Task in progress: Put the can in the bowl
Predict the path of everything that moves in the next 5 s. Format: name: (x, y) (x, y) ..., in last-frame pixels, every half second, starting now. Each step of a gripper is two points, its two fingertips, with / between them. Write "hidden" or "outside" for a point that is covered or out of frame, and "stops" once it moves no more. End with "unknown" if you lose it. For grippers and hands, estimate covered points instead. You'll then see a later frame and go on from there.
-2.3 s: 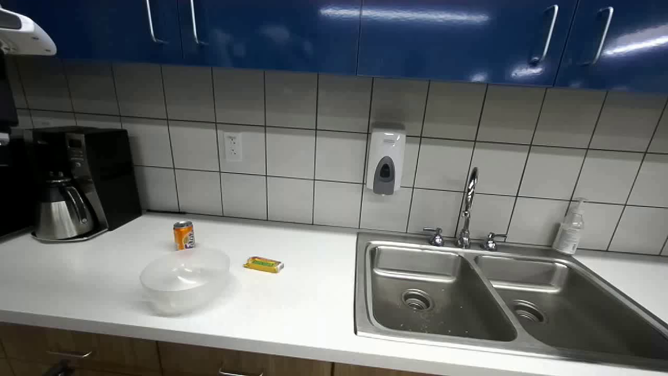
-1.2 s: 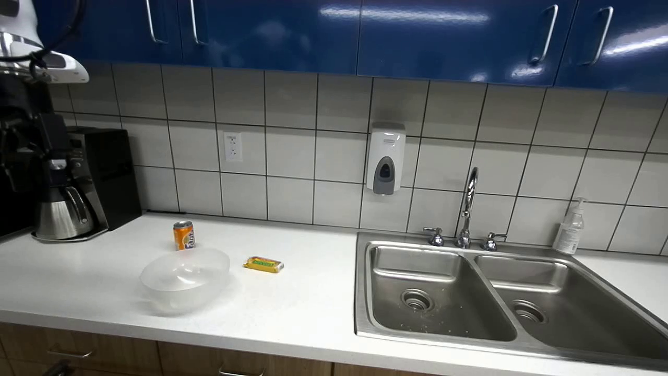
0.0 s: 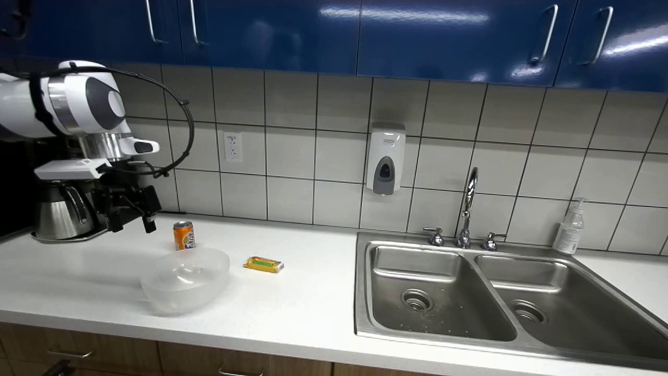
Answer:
gripper: (151, 231)/(119, 231) (169, 231)/(141, 229) (176, 230)/(152, 226) (184, 227)/(162, 223) (189, 227)/(169, 223) (194, 229)/(174, 225) (194, 235)/(175, 231) (191, 235)/(172, 232) (189, 236)/(170, 232) (199, 240)/(180, 237) (199, 240)/(180, 237)

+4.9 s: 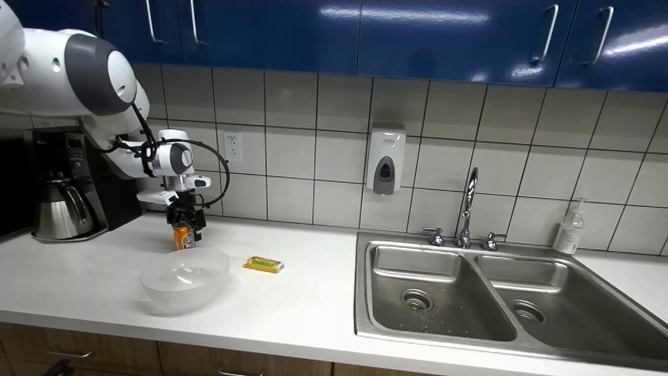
orange soda can: (184, 236) (183, 236) (183, 236) (186, 235) (188, 230) (188, 219) (186, 220) (184, 224) (183, 233) (193, 250) (189, 270)
gripper: (199, 240)/(180, 237) (198, 240)/(179, 237) (195, 241)/(177, 238) (195, 241)/(181, 238) (197, 231)/(184, 228) (197, 220)/(183, 217) (197, 218)/(183, 215) (193, 224)/(178, 222) (192, 234)/(178, 231) (202, 251)/(189, 247) (198, 273)/(185, 270)

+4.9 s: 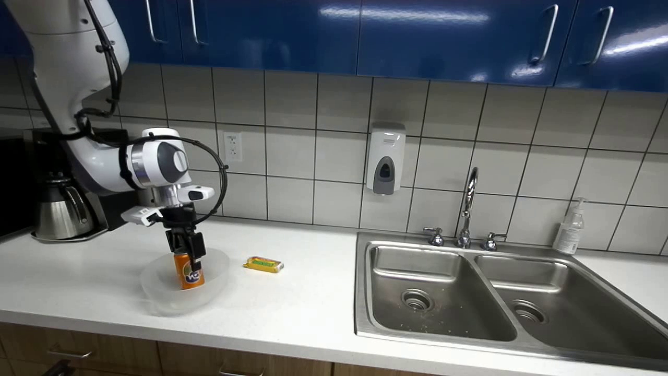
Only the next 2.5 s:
gripper: (198, 271)/(186, 268) (198, 278)/(185, 275) (201, 271)/(183, 266) (201, 251)/(184, 246) (189, 238)/(170, 233) (164, 243)/(146, 239)

